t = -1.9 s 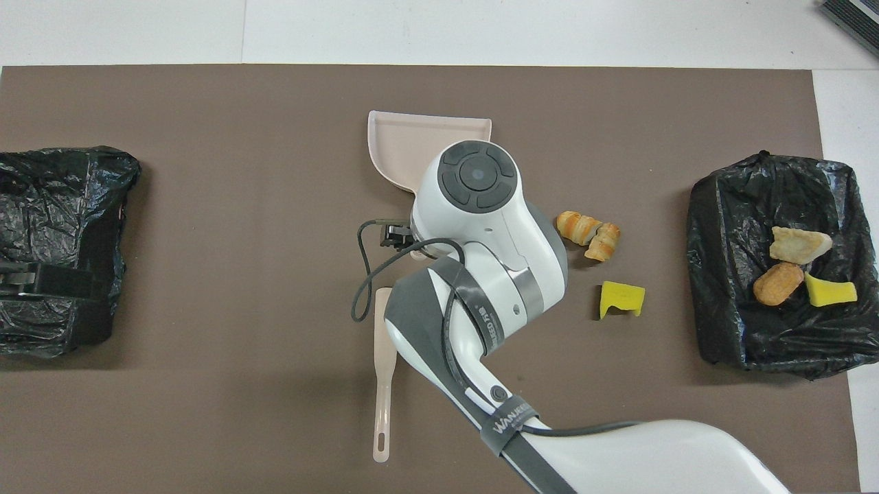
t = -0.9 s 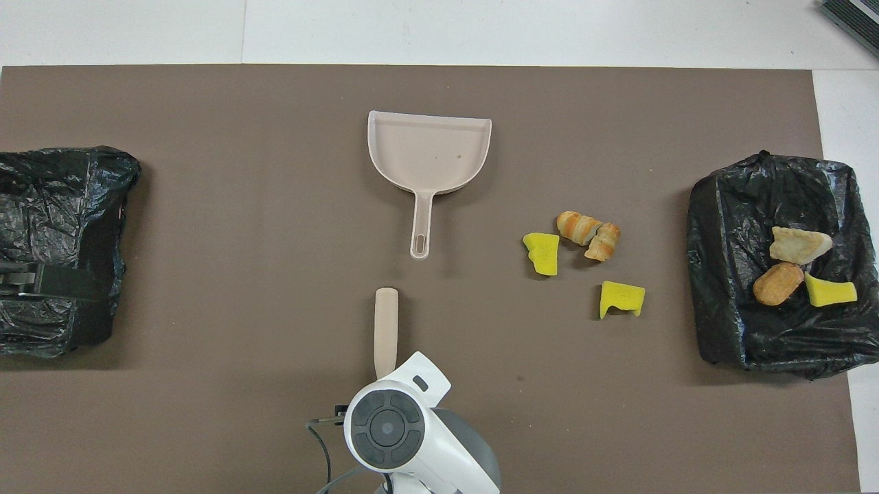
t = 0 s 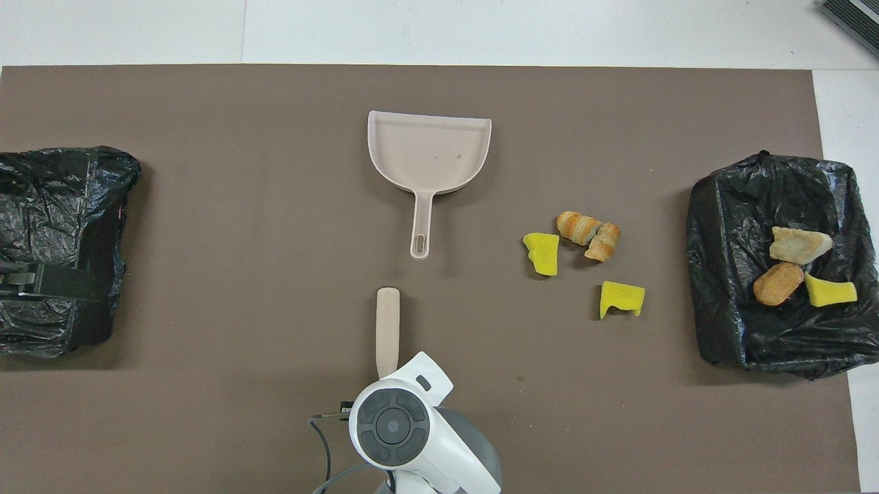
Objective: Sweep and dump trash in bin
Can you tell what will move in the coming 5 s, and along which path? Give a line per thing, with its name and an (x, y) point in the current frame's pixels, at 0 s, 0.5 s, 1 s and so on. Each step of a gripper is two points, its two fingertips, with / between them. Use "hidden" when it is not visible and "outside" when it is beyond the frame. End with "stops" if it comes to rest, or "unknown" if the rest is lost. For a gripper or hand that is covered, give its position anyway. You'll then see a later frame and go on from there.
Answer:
beige hand brush: (386, 372) (435, 399) (528, 384) (592, 351) (632, 343) (647, 338) (640, 327) (632, 312) (619, 288) (626, 264) (622, 271)
striped bread piece: (577, 226) (577, 226) (577, 226) (577, 226) (577, 226) (577, 226) (577, 226) (577, 226) (563, 220) (528, 203) (526, 202)
striped bread piece: (603, 242) (603, 242) (603, 242) (603, 242) (603, 242) (603, 242) (603, 242) (603, 242) (590, 232) (557, 214) (555, 213)
yellow sponge piece: (622, 298) (622, 298) (622, 298) (622, 298) (631, 302) (632, 305) (623, 296) (609, 283) (601, 268) (564, 251) (562, 250)
robot's left gripper: (90, 289)/(10, 289) (90, 289)/(10, 289) (90, 289)/(10, 289) (90, 289)/(10, 289) (90, 289)/(10, 289) (90, 289)/(10, 289) (91, 289)/(12, 290) (153, 278)/(76, 273) (312, 242)/(248, 238) (408, 232)/(354, 234) (424, 234)/(372, 235)
robot's right gripper: (395, 408)/(379, 408) (441, 434)/(426, 433) (528, 428)/(511, 425) (594, 386)/(578, 382) (650, 362)/(634, 358) (659, 371)/(644, 367) (642, 351)/(627, 348) (625, 315)/(611, 314) (594, 299)/(580, 298) (637, 296)/(623, 296) (636, 306)/(622, 306)

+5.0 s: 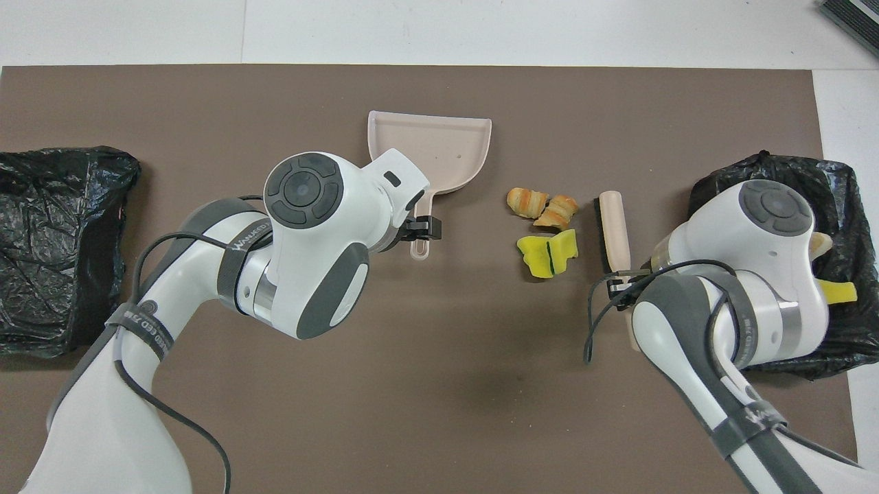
beige dustpan: (429, 170) (429, 170) (429, 170) (438, 167) (370, 194) (334, 248) (345, 258) (358, 263) (370, 266) stops
beige hand brush: (622, 272) (622, 276) (621, 280) (621, 280) (598, 284) (588, 283) (602, 278) (581, 272) (530, 271) (479, 288) (456, 304)
striped bread piece: (526, 202) (526, 202) (526, 202) (526, 202) (526, 202) (521, 202) (521, 202) (509, 203) (461, 208) (416, 214) (401, 218)
striped bread piece: (555, 213) (555, 213) (555, 213) (555, 213) (555, 213) (548, 214) (548, 214) (536, 216) (488, 220) (437, 244) (414, 257)
yellow sponge piece: (536, 255) (536, 255) (536, 255) (536, 255) (536, 255) (532, 257) (532, 257) (524, 259) (488, 270) (433, 300) (412, 306)
yellow sponge piece: (562, 250) (562, 250) (562, 250) (562, 250) (562, 250) (555, 252) (557, 251) (548, 253) (506, 258) (451, 281) (428, 294)
robot's left gripper: (424, 235)/(372, 235) (442, 228)/(392, 228) (430, 238)/(410, 236) (378, 234)/(363, 223) (258, 249)/(254, 232) (236, 272)/(234, 255) (252, 280)/(251, 262) (272, 290)/(269, 272) (284, 299)/(280, 282) stops
robot's right gripper: (636, 306)/(622, 307) (636, 307)/(622, 308) (634, 307)/(620, 308) (633, 308)/(619, 309) (602, 313)/(588, 314) (599, 311)/(586, 312) (621, 303)/(607, 303) (596, 298)/(582, 299) (543, 294)/(530, 297) (498, 314)/(485, 318) (448, 345)/(435, 349)

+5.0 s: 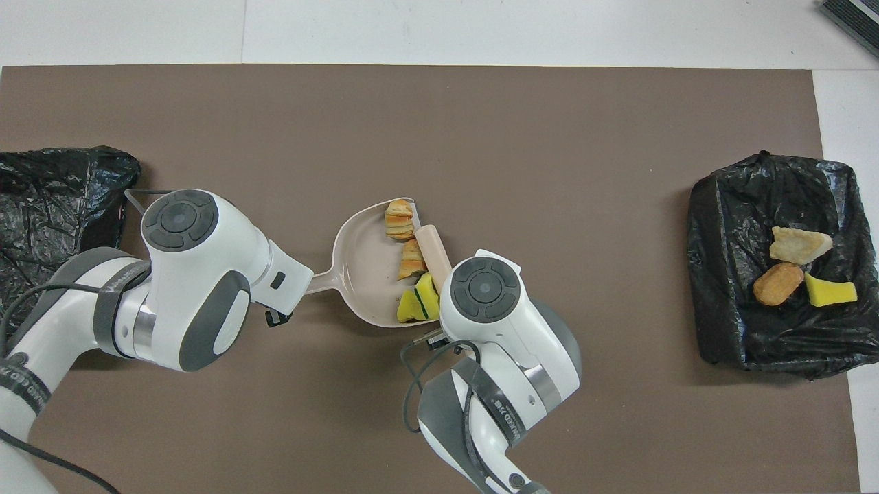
beige dustpan: (374, 266) (370, 263) (361, 256) (316, 241) (221, 242) (112, 244) (33, 244) (5, 237) hidden hidden (3, 193)
beige hand brush: (455, 305) (467, 321) (487, 337) (472, 364) (442, 395) (425, 415) stops
striped bread piece: (400, 218) (390, 219) (375, 214) (327, 198) (239, 196) (137, 198) (66, 202) hidden (12, 202) (41, 209) (48, 211)
striped bread piece: (412, 258) (381, 269) (367, 265) (323, 251) (231, 252) (126, 255) (52, 257) hidden (1, 237) (23, 248) (29, 251)
yellow sponge piece: (411, 306) (393, 304) (384, 294) (343, 280) (248, 284) (140, 290) (67, 292) hidden (0, 291) (1, 279) (1, 276)
yellow sponge piece: (427, 295) (414, 285) (400, 271) (357, 252) (262, 255) (153, 260) (63, 262) (15, 257) (23, 267) (37, 280) (40, 283)
robot's left gripper: (286, 300)/(282, 282) (286, 300)/(282, 283) (280, 301)/(274, 285) (232, 294)/(225, 278) (119, 292)/(113, 275) outside outside outside outside outside outside
robot's right gripper: (446, 346)/(433, 351) (477, 358)/(463, 362) (510, 371)/(495, 373) (487, 403)/(471, 404) (453, 436)/(438, 437) (435, 457)/(420, 458) (455, 453)/(412, 453) (491, 398)/(432, 402) (576, 326)/(513, 342) (710, 264)/(646, 289) (819, 245)/(750, 265)

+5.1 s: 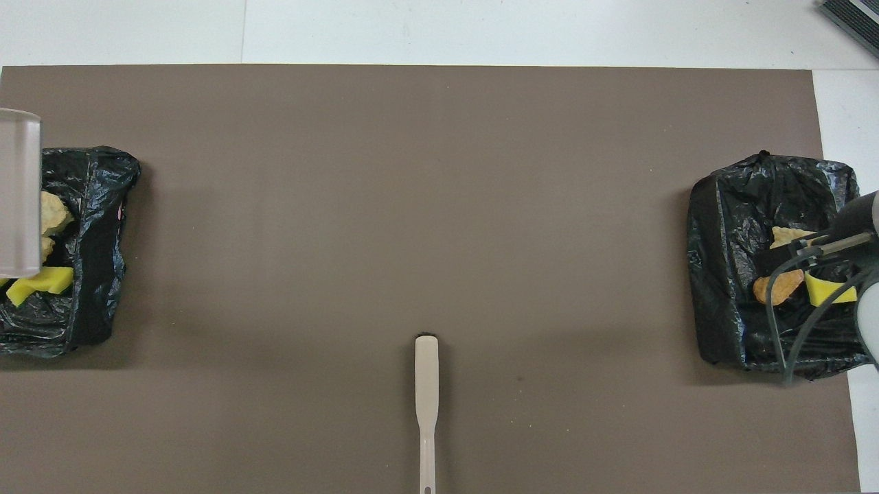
beige dustpan: (3, 193) (72, 186) (285, 195) (371, 184) (398, 189) stops
robot's left gripper: outside outside (261, 276)/(242, 264) (369, 258)/(350, 255) (393, 263)/(375, 261) (398, 264)/(357, 260) (294, 249)/(236, 241) (199, 266)/(137, 249) (122, 280)/(47, 263) (98, 299)/(16, 281) (88, 281)/(4, 273)
robot's right gripper: (830, 244)/(760, 263) (842, 252)/(763, 258) (840, 253)/(762, 257) (840, 254)/(762, 257) (840, 254)/(762, 257) (844, 257)/(766, 259) (848, 249)/(769, 252) (841, 250)/(762, 253) stops

